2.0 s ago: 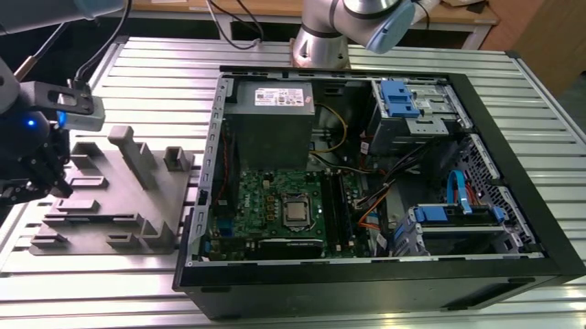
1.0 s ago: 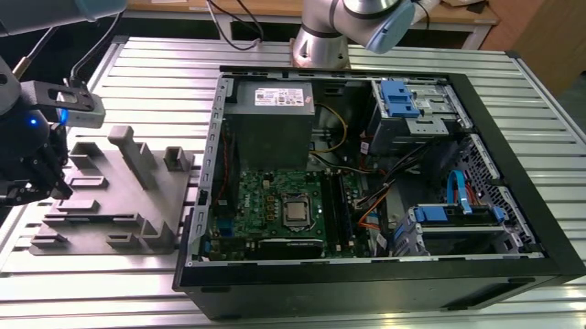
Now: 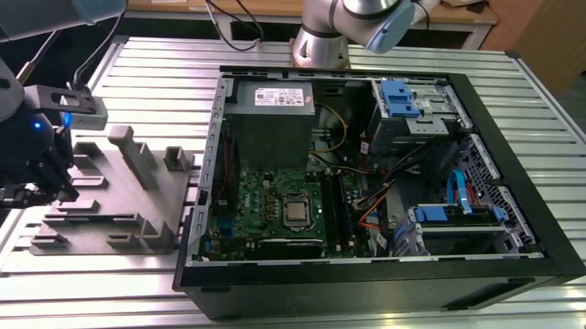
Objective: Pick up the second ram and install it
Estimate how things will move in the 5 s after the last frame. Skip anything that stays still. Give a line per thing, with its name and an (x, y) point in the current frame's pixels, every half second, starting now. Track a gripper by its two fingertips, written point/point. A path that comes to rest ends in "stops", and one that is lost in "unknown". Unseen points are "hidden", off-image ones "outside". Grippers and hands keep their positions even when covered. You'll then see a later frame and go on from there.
gripper: (73, 207)/(73, 207) (75, 209)/(75, 209) (75, 213)/(75, 213) (77, 216)/(77, 216) (78, 217)/(78, 217) (81, 217)/(81, 217) (83, 215)/(83, 215) (84, 217)/(84, 217) stops

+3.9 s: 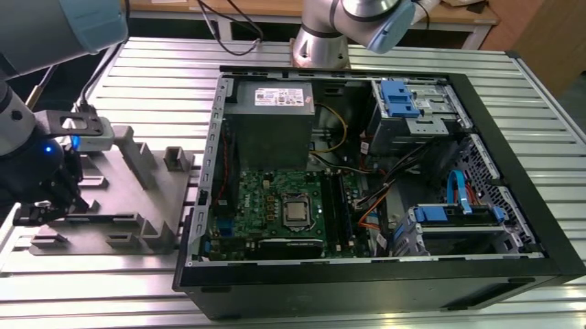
gripper: (84, 218)/(84, 218) (84, 219)/(84, 219) (85, 220)/(85, 220) (85, 220)/(85, 220) (86, 217)/(84, 224) (87, 216)/(83, 226) (88, 217)/(84, 227) stops

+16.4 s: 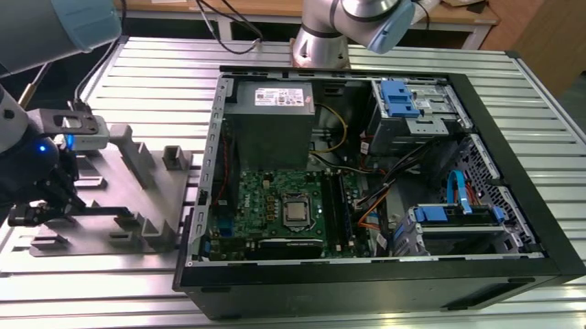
RAM stick: (81, 211) (75, 207) (69, 202) (63, 197) (62, 196) (61, 196) (58, 194) (55, 191) (51, 189) (48, 186) (43, 182)
gripper: (81, 217)/(81, 217) (76, 213)/(76, 213) (70, 208)/(70, 208) (64, 203)/(64, 203) (64, 203)/(64, 203) (63, 202)/(63, 202) (61, 200)/(61, 200) (58, 197)/(58, 197) (55, 195)/(55, 195) (52, 192)/(52, 192) (47, 189)/(47, 189)

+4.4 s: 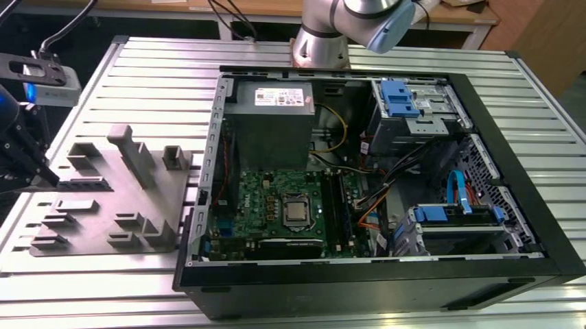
RAM stick: (49, 186) (44, 183) (38, 178) (33, 174) (28, 170) (23, 166) (19, 163) (14, 159) (10, 155) (5, 151) (2, 147)
gripper: (53, 193)/(53, 193) (48, 189)/(48, 189) (43, 185)/(43, 185) (38, 180)/(38, 180) (33, 176)/(33, 176) (28, 171)/(28, 171) (27, 171)/(27, 171) (23, 168)/(23, 168) (17, 162)/(17, 162) (12, 157)/(12, 157) (7, 153)/(7, 153)

